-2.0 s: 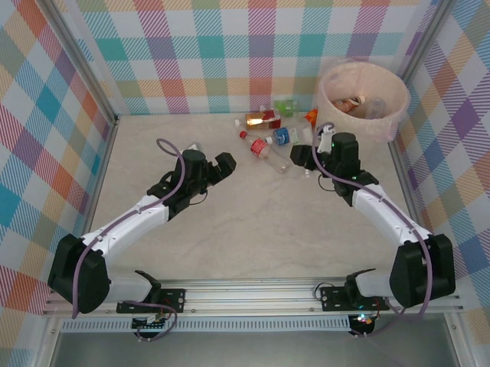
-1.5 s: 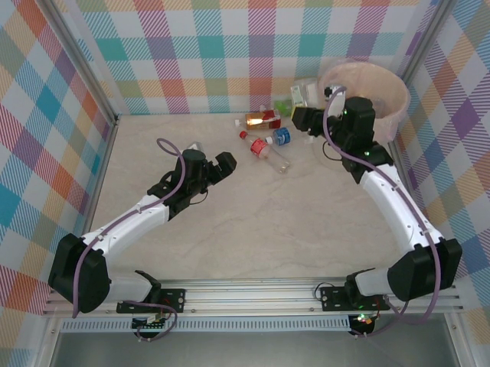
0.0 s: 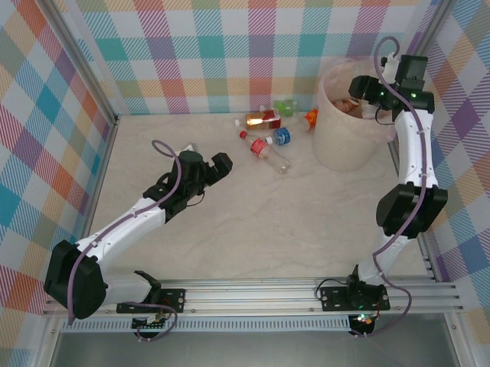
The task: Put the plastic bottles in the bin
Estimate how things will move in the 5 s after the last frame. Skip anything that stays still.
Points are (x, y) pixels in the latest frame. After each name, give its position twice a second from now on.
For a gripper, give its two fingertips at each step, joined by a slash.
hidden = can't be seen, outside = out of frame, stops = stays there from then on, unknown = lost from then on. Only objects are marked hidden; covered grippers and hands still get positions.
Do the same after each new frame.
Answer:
clear bottle with pale label: (367, 90) (354, 103) (351, 105) (351, 105) (351, 105) (351, 105) (351, 105) (351, 105) (351, 105) hidden (351, 105)
clear bottle with red label and cap: (266, 152) (266, 152) (266, 152) (266, 152) (266, 152) (265, 153) (262, 154) (261, 148) (280, 108) (336, 64) (368, 64)
robot's left gripper: (205, 174)/(225, 160) (204, 174)/(225, 161) (204, 175)/(225, 161) (204, 175)/(225, 161) (198, 182)/(220, 167) (193, 183)/(215, 168) stops
robot's right gripper: (354, 87)/(372, 92) (344, 90)/(363, 94) (335, 92)/(357, 95) (304, 99)/(325, 97) (262, 138)/(284, 129) (257, 161)/(276, 150) (253, 161)/(268, 154) (257, 159)/(267, 154) (273, 123)/(284, 118) (326, 73)/(340, 71) (361, 72)/(376, 73)

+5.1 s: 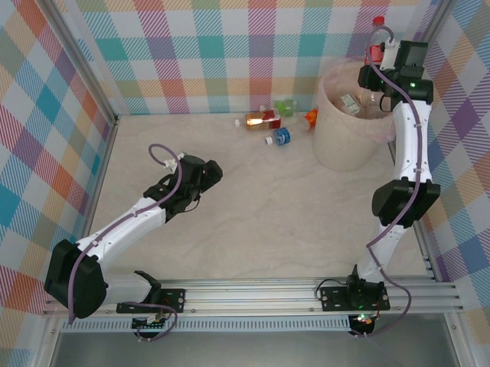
clear bottle with red label and cap: (374, 65) (374, 90) stops
clear bottle with blue label: (288, 135) (288, 135) (288, 135) (288, 135) (288, 135) (288, 135) (288, 135) (288, 134) (288, 133) (285, 128) (300, 104)
robot's left gripper: (191, 184)/(213, 169) (190, 185)/(212, 170) (190, 185)/(212, 170) (199, 183)/(221, 169) (210, 171)/(234, 161) (211, 170)/(235, 161) (212, 174)/(237, 166) (207, 179)/(231, 170) stops
robot's right gripper: (364, 74)/(378, 75) (372, 85)/(396, 89) (369, 86)/(396, 93) (345, 79)/(373, 85) (286, 88)/(312, 89) (270, 104)/(294, 107) (269, 125)/(288, 140) (276, 126)/(289, 145) (279, 134)/(287, 145) (274, 128)/(287, 136) (283, 108)/(298, 110)

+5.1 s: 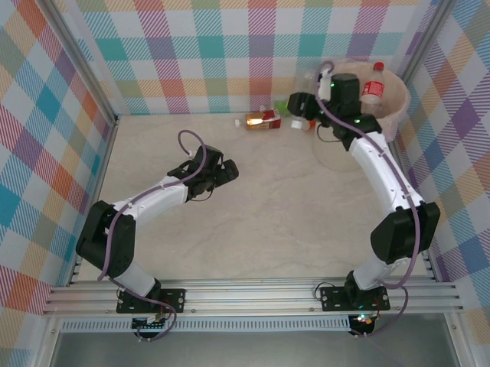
clear bottle with red label and cap: (372, 93) (372, 93) (376, 94) (385, 93) (378, 93) (379, 93) (382, 93) (385, 93) stops
clear bottle with blue label: (304, 98) (347, 69) (356, 76) (354, 77) (352, 78) (351, 87) stops
robot's left gripper: (207, 181)/(230, 170) (207, 181)/(230, 170) (206, 183)/(229, 171) (206, 183)/(229, 171) (207, 184)/(230, 172) (207, 184)/(229, 172) (207, 185)/(230, 173) (215, 164)/(239, 157) (217, 134)/(240, 133) stops
robot's right gripper: (291, 101)/(306, 103) (334, 69)/(347, 78) (345, 71)/(352, 84) (351, 70)/(362, 91) (355, 56)/(372, 76) (338, 66)/(355, 82) (334, 57)/(353, 72) (288, 73)/(309, 81) (275, 102)/(296, 114) (291, 116)/(308, 131) (296, 118)/(311, 131)

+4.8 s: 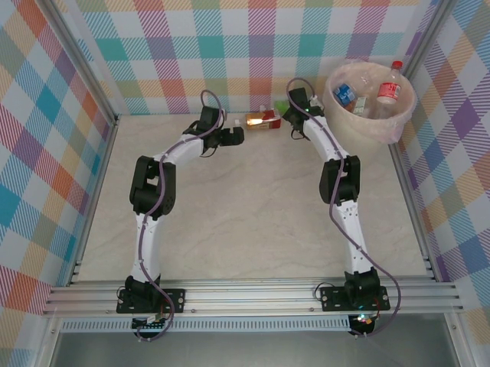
orange-label bottle: hidden hidden hidden (283, 102) (327, 83) (350, 86) (349, 98) stops
robot's left gripper: (216, 136)/(239, 135) (215, 133)/(237, 131) (217, 134)/(238, 132) (213, 146)/(234, 140) (213, 155)/(235, 147) (208, 156)/(230, 148) (206, 156)/(229, 148) (209, 157)/(232, 150) (217, 143)/(241, 141) (227, 125)/(249, 123) (230, 122)/(249, 118)
robot's right gripper: (294, 117)/(310, 130) (299, 120)/(312, 131) (302, 120)/(312, 127) (275, 119)/(287, 124) (310, 92)/(322, 97) (349, 77)/(363, 86) (345, 82)/(366, 94) (341, 88)/(361, 100) (307, 117)/(326, 120) (282, 137)/(303, 139) (274, 131)/(292, 139)

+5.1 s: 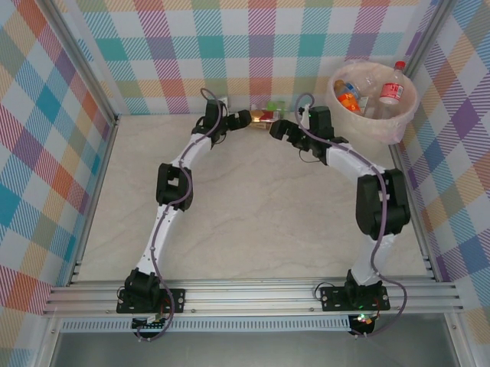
gold and red tea bottle: (260, 119) (258, 120) (250, 124) (228, 131) (215, 141) (220, 157) (248, 176) (268, 176) (272, 176) (273, 175) (302, 149)
robot's left gripper: (229, 120)/(247, 115) (232, 118)/(247, 111) (229, 121)/(244, 110) (213, 137)/(227, 120) (208, 146)/(221, 133) (214, 161)/(227, 153) (243, 178)/(257, 177) (264, 175)/(276, 181) (270, 173)/(281, 181) (271, 172)/(282, 179) (259, 156)/(280, 168)
robot's right gripper: (272, 129)/(290, 137) (268, 111)/(284, 124) (257, 110)/(271, 121) (230, 127)/(243, 133) (208, 155)/(221, 158) (256, 146)/(272, 150) (282, 153)/(298, 164) (287, 147)/(299, 159) (278, 153)/(288, 163) (271, 162)/(277, 168) (299, 136)/(307, 142)

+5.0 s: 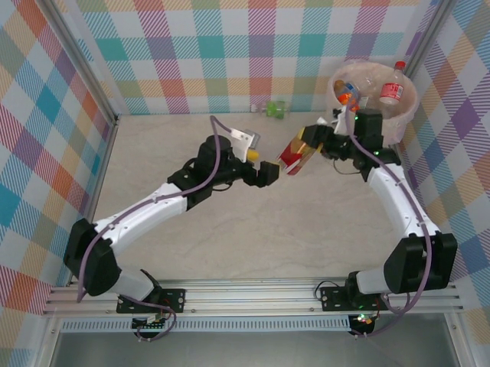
clear bottle with red label and cap: (390, 93) (390, 93) (390, 92) (385, 89) (381, 86) (379, 85) (378, 84) (378, 83) (380, 82) (379, 82) hidden
clear bottle with blue label: (358, 88) (357, 87) (356, 86) (355, 86) (353, 85) (352, 84) (351, 82) (350, 80) stops
gold and red tea bottle: (302, 149) (345, 115) (381, 89) (381, 96) (381, 103) (379, 104) (376, 105) stops
robot's left gripper: (259, 156)/(280, 167) (229, 148)/(257, 151) (227, 153)/(255, 155) (227, 154)/(254, 155) (225, 156)/(253, 156) (224, 157)/(251, 157) stops
robot's right gripper: (300, 135)/(308, 141) (363, 70)/(374, 77) (379, 72)/(393, 85) (388, 83)/(408, 100) (383, 82)/(401, 95) (380, 90)/(398, 102) (360, 80)/(378, 91) (357, 95)/(376, 105) (357, 87)/(376, 97) (367, 91)/(389, 100) (365, 89)/(386, 98)

